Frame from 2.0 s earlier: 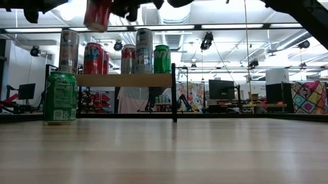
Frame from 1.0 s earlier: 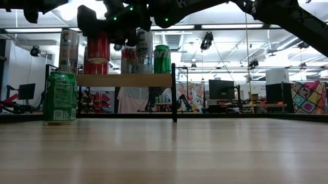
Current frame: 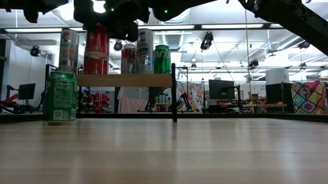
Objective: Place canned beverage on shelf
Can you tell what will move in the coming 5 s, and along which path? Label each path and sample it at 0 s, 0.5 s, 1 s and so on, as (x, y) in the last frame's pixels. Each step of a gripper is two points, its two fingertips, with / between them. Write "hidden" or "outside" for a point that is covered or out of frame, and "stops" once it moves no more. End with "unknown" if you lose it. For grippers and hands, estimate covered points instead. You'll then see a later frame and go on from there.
red Fanta can: (97, 40) (96, 40) (110, 27) (112, 25) (114, 24) (116, 24) (115, 25) (114, 29) (105, 38) (96, 36) (89, 38)
robot's left gripper: (67, 0)/(67, 0) outside outside outside outside (114, 0)/outside outside (114, 3)/outside (110, 16)/(115, 11) (103, 18)/(111, 15) (96, 26)/(104, 24)
robot's right gripper: (88, 27)/(105, 33) (83, 27)/(102, 31) (92, 16)/(106, 14) (94, 8)/(107, 7) (95, 11)/(107, 9) (97, 15)/(108, 12) (96, 13)/(108, 13) (96, 16)/(110, 16) (107, 19)/(120, 18) (129, 7)/(138, 8) outside

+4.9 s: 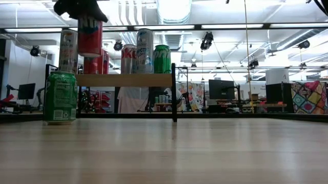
red Fanta can: (90, 37) (87, 43) (86, 49) (87, 50) (87, 51) (88, 52) (90, 53) stops
robot's left gripper: (98, 24)/(106, 21) (94, 32)/(103, 31) (93, 38)/(102, 39) (92, 39)/(102, 40) (92, 41)/(102, 42) (92, 40)/(103, 41) (94, 43)/(105, 42) (94, 43)/(106, 43) stops
robot's right gripper: outside outside (160, 0)/(165, 4) (161, 2)/(165, 5) (161, 3)/(165, 6) stops

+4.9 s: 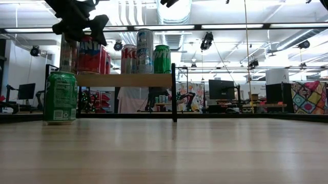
robot's left gripper: (93, 45)/(105, 45) (92, 46)/(104, 45) (91, 45)/(104, 45) (89, 43)/(103, 43) (93, 35)/(105, 32) (88, 30)/(93, 27) (82, 43)/(82, 43) (82, 51)/(82, 51) (87, 50)/(87, 50) (93, 46)/(93, 46) (93, 45)/(93, 45)
robot's right gripper: (163, 5)/(167, 8) (163, 5)/(167, 8) (163, 5)/(167, 8) (163, 5)/(167, 8) (163, 5)/(167, 8) (164, 6)/(168, 9) (165, 7)/(169, 9) (180, 11)/(175, 15) (176, 23)/(173, 26) (175, 36)/(173, 37) (181, 33)/(180, 34)

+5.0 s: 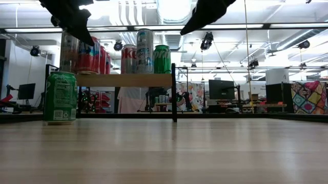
robot's left gripper: (93, 45)/(93, 45) (93, 45)/(93, 45) (90, 47)/(90, 47) (86, 44)/(86, 44) (83, 16)/(83, 16) (78, 20)/(78, 20) (78, 29)/(78, 29) (77, 35)/(77, 35) (77, 35)/(77, 35) (73, 34)/(73, 34) (76, 35)/(76, 35)
robot's right gripper: (181, 33)/(180, 34) (184, 38)/(181, 38) (187, 38)/(184, 38) (177, 25)/(176, 29) (137, 13)/(140, 16) (116, 26)/(116, 26) (105, 33)/(105, 33) (103, 40)/(103, 40) (102, 23)/(102, 23) (116, 7)/(116, 7) (104, 16)/(104, 16)

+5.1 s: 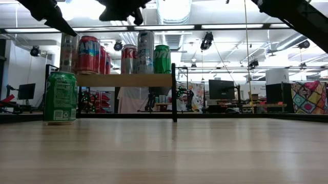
robot's left gripper: (76, 35)/(76, 35) (77, 34)/(77, 34) (86, 24)/(86, 24) (81, 25)/(81, 25) (84, 29)/(84, 29) (84, 31)/(84, 31) (82, 33)/(82, 33) (88, 31)/(88, 31) (89, 33)/(89, 33) (90, 29)/(90, 29) (91, 34)/(91, 34)
robot's right gripper: (102, 18)/(103, 18) (102, 30)/(102, 30) (99, 24)/(99, 24) (108, 12)/(108, 12) (112, 11)/(112, 11) (113, 13)/(113, 13) (113, 13)/(113, 13) (113, 14)/(113, 14) stops

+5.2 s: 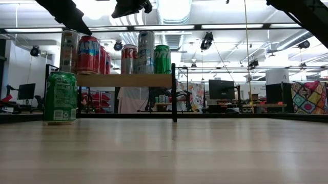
robot's left gripper: (91, 34)/(91, 34) (88, 34)/(88, 34) (92, 30)/(92, 30) (96, 11)/(96, 11) outside outside outside stops
robot's right gripper: (114, 16)/(114, 16) (114, 16)/(114, 16) (114, 16)/(114, 16) (118, 8)/(118, 8) outside outside (161, 18)/(161, 18) (159, 34)/(159, 34) (154, 38)/(154, 38) (157, 36)/(157, 36) (168, 15)/(168, 15)

